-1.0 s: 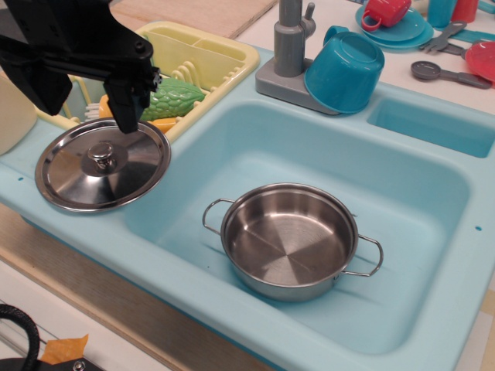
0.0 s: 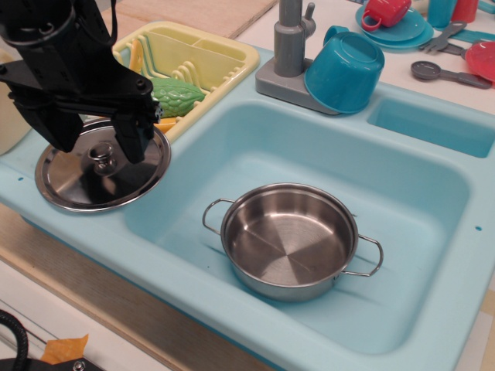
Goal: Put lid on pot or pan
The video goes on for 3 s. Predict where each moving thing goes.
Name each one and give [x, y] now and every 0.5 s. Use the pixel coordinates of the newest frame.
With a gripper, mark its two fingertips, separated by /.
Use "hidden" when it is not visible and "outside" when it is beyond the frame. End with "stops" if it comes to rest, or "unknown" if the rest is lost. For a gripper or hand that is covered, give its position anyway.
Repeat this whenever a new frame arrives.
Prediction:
steel pot lid: [103, 165] [105, 165] [108, 166] [204, 151] [291, 199] [297, 221] [301, 233]
black robot gripper: [66, 151]/[136, 162] [80, 163]/[125, 168] [94, 175]/[114, 175] [188, 158]/[214, 158] [272, 209]/[304, 209] [272, 218]/[317, 222] [271, 223]/[324, 229]

